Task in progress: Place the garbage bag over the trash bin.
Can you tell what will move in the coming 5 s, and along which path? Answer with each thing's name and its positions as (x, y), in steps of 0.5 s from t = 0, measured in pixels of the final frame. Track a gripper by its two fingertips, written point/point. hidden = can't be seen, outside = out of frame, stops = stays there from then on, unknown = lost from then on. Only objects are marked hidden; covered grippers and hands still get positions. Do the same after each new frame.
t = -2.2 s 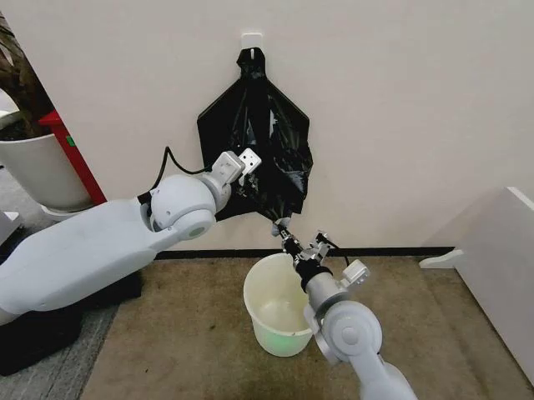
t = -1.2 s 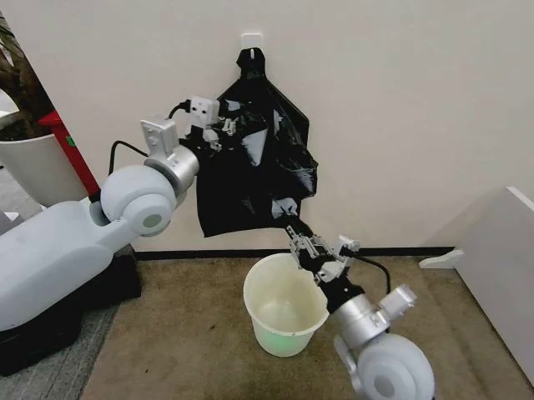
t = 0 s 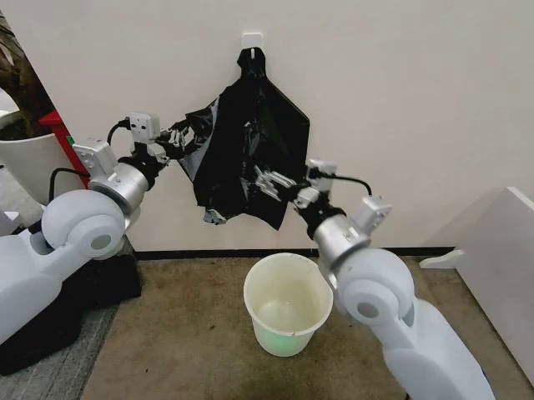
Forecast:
black garbage bag: (228, 147) (225, 146) (226, 144) (230, 142) (239, 143) (256, 157) (269, 170) (266, 168) stops
robot's left gripper: (187, 120)/(187, 120) (179, 117)/(179, 117) (180, 111)/(180, 111) (175, 103)/(175, 103) (174, 111)/(174, 111) (194, 177)/(194, 177) (205, 186)/(205, 186) (209, 175)/(218, 180) (199, 166)/(225, 181) (219, 144)/(250, 172) (236, 155)/(260, 185)
robot's right gripper: (294, 160)/(258, 158) (269, 155)/(230, 154) (278, 158)/(241, 158) (281, 159)/(261, 159) (284, 154)/(283, 154) (299, 181)/(299, 181) (308, 205)/(308, 205) (304, 194)/(303, 194) (299, 192)/(299, 192) stops

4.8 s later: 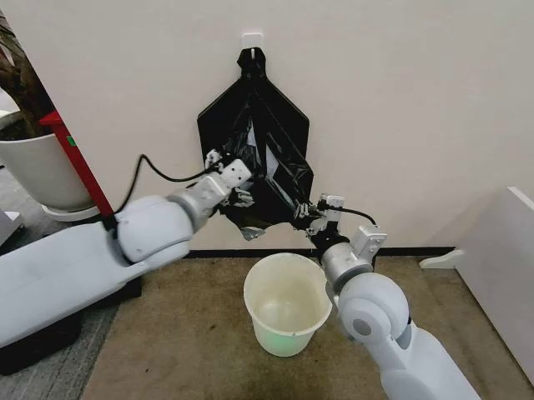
black garbage bag: (264, 170) (266, 169) (260, 161) (255, 155) (257, 164) (269, 200) (291, 198) (298, 210) (297, 244) (308, 249) (306, 239)
robot's left gripper: (228, 153)/(253, 184) (242, 159)/(264, 188) (220, 147)/(239, 168) (209, 151)/(214, 154) (208, 170)/(208, 170) (226, 186)/(226, 186) (246, 191)/(246, 191) (280, 184)/(280, 185) (282, 210)/(282, 210) (290, 204)/(290, 204) (272, 198)/(272, 198)
robot's right gripper: (296, 193)/(296, 193) (298, 191)/(298, 191) (304, 189)/(304, 189) (307, 189)/(307, 189) (303, 198)/(303, 198) (322, 187)/(321, 187) (363, 176)/(363, 176) (364, 159)/(364, 159) (326, 204)/(326, 204) (336, 200)/(336, 200) (318, 203)/(318, 203)

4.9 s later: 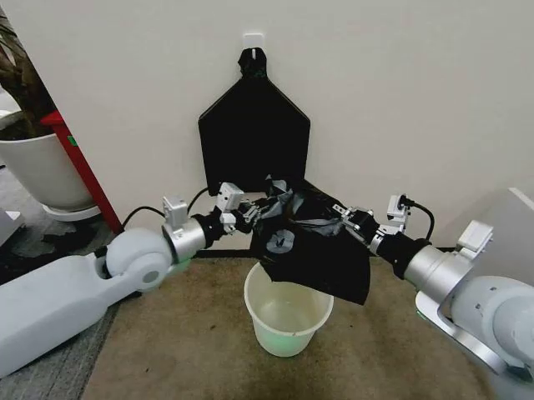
black garbage bag: (310, 240) (294, 242) (287, 259) (287, 259) (279, 283) (283, 279) (283, 298) (285, 311) (288, 309) (287, 300) (284, 302)
robot's left gripper: (273, 198)/(273, 199) (262, 208)/(262, 208) (250, 233)/(250, 233) (249, 228)/(249, 228) (228, 264)/(228, 264) (228, 272)/(228, 272) (227, 293)/(227, 293) (233, 321)/(233, 321) (260, 302)/(260, 302) (246, 306)/(246, 306) (241, 297)/(241, 297)
robot's right gripper: (325, 201)/(325, 201) (289, 218)/(289, 218) (298, 242)/(298, 242) (307, 240)/(307, 240) (328, 272)/(328, 272) (342, 268)/(342, 268) (340, 301)/(340, 301) (344, 327)/(344, 327) (345, 310)/(345, 310) (348, 306)/(348, 306) (339, 294)/(339, 294)

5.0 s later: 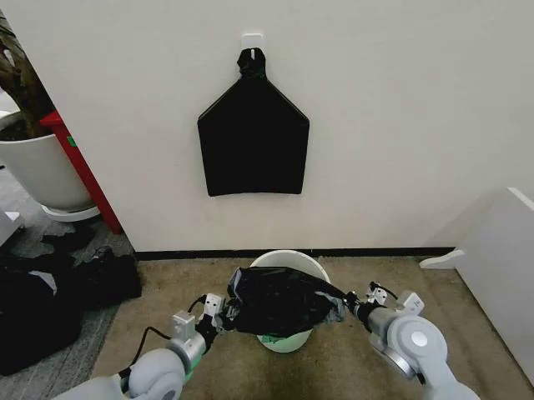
black garbage bag: (284, 302) (285, 302) (285, 304) (285, 305) (283, 305) (283, 306) (282, 312) (283, 317) stops
robot's left gripper: (241, 297)/(241, 297) (243, 300)/(243, 300) (249, 299)/(250, 299) (233, 299)/(248, 304) (210, 299)/(238, 307) (211, 298)/(238, 310) (205, 308)/(231, 320) (215, 333)/(242, 351) (223, 347)/(249, 369) (215, 318)/(243, 332) (209, 289)/(235, 298)
robot's right gripper: (339, 294)/(339, 294) (335, 297)/(335, 297) (331, 296)/(329, 294) (343, 305)/(330, 293) (357, 307)/(336, 291) (363, 309)/(339, 293) (367, 312)/(343, 296) (365, 312)/(341, 295) (368, 308)/(343, 291) stops

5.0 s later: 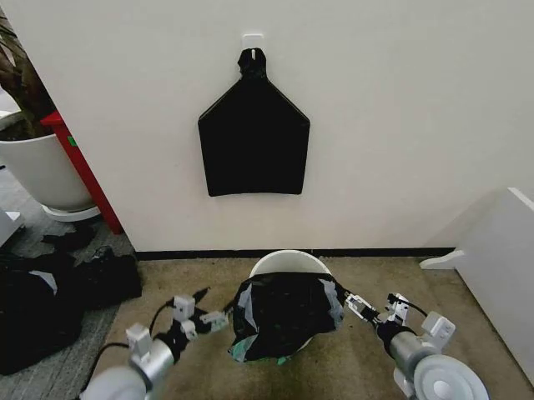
black garbage bag: (285, 315) (285, 315) (285, 315) (284, 311) (283, 307) stops
robot's left gripper: (209, 289)/(235, 298) (211, 274)/(237, 285) (212, 302)/(237, 317) (197, 275)/(221, 286) (201, 279)/(225, 293) (185, 270)/(211, 278) (139, 271)/(178, 273) (117, 283)/(160, 283) (122, 270)/(165, 268) (126, 271)/(169, 268) (127, 265)/(169, 262)
robot's right gripper: (369, 307)/(344, 290) (372, 309)/(348, 291) (375, 313)/(352, 293) (377, 316)/(353, 297) (377, 315)/(354, 295) (396, 275)/(372, 262) (372, 229)/(348, 234) (329, 225)/(310, 238) (322, 247)/(306, 262) (312, 257)/(298, 271) (304, 264)/(297, 271)

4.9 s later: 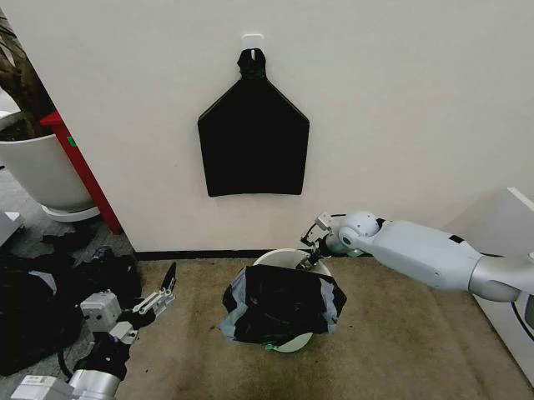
black garbage bag: (282, 304) (283, 303) (282, 277) (286, 271) (285, 283) (283, 298) (282, 305) stops
white plastic trash bin: (289, 299) (291, 298) (294, 276) (301, 278) (302, 291) (301, 305) (298, 313) stops
robot's left gripper: (127, 266)/(170, 264) (125, 266)/(168, 263) (124, 269)/(167, 266) (125, 270)/(167, 268) (127, 273)/(170, 270) (129, 279)/(172, 276) (134, 281)/(177, 279) (133, 282)/(176, 279) (132, 280)/(176, 278) (148, 255)/(187, 258) (182, 216)/(217, 220)
robot's right gripper: (305, 263)/(297, 271) (302, 266)/(301, 266) (319, 256)/(319, 256) (336, 270)/(336, 270) (352, 295)/(352, 295) (341, 311)/(341, 311) (338, 318)/(338, 318) (339, 322)/(331, 318) (362, 318)/(336, 306) (372, 288)/(335, 277) (371, 268)/(335, 260)

